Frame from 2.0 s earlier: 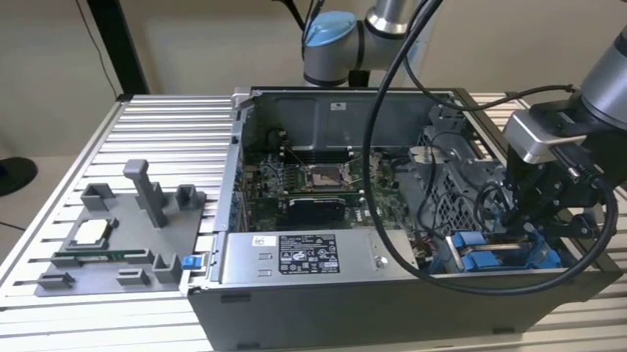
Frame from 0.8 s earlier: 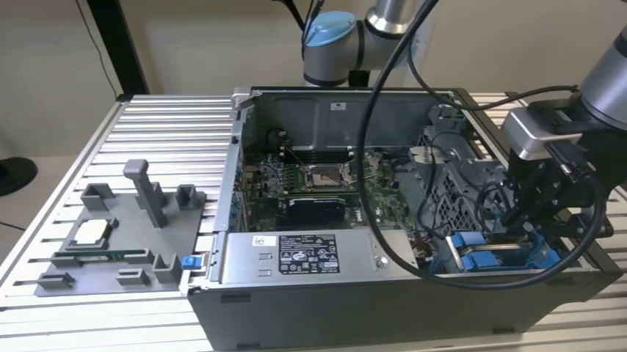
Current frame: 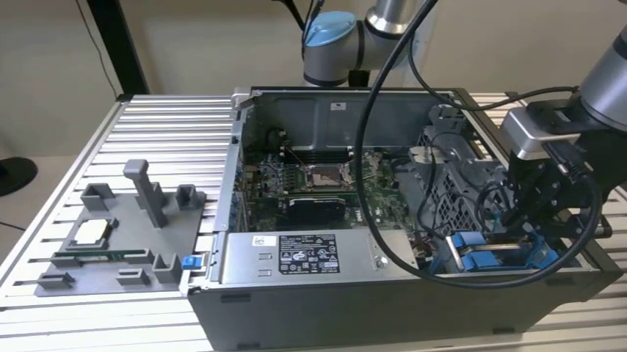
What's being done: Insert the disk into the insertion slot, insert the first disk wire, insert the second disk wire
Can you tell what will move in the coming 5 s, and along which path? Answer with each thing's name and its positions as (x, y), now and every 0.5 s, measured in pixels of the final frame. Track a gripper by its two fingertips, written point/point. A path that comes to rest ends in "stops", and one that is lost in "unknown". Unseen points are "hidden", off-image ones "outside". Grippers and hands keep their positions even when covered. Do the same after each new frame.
gripper: (514, 228)/(514, 228) (513, 229)/(513, 229) (512, 230)/(512, 230) (510, 232)/(510, 232) (499, 199)/(535, 259) (504, 190)/(543, 250) (510, 182)/(550, 242) (514, 175)/(556, 237) stops

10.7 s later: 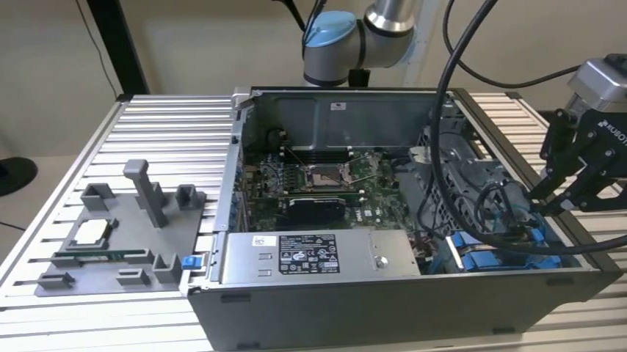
gripper: (531, 170)/(573, 229) (532, 170)/(573, 229) (531, 169)/(572, 228) (531, 169)/(572, 229) (532, 170)/(573, 231) (531, 169)/(571, 230) (530, 168)/(568, 228) (529, 167)/(566, 227) (528, 166)/(564, 227) (536, 199)/(536, 199) (535, 199)/(535, 199)

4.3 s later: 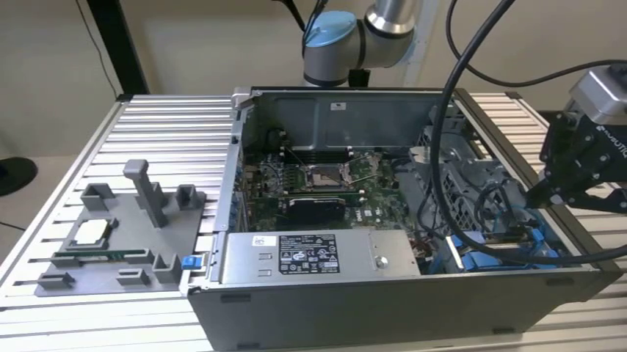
gripper: (536, 200)/(536, 200) (535, 199)/(535, 199) (535, 199)/(535, 199) (537, 196)/(537, 196) (537, 191)/(537, 191) (535, 188)/(535, 188) (533, 186)/(533, 186) (532, 187)/(532, 187) (532, 191)/(532, 191) (535, 199)/(535, 199) (538, 204)/(538, 204)

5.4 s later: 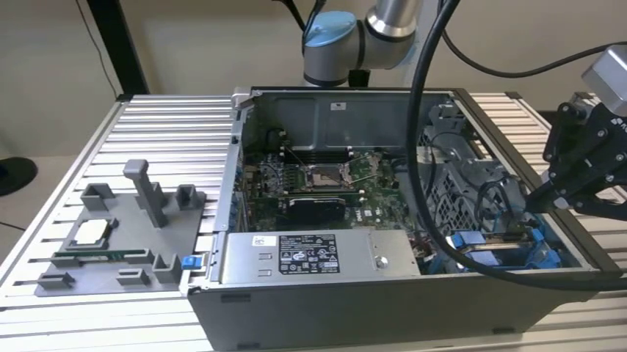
black disk power cable: (493, 190) (493, 190) (493, 190) (493, 191) (490, 192) (487, 194) (485, 196) stops
gripper: (538, 205)/(538, 205) (538, 205)/(538, 205) (538, 205)/(538, 205) (539, 206)/(539, 206) (533, 208)/(533, 208) (525, 211)/(525, 211) (519, 212)/(519, 212) (515, 214)/(515, 214) stops

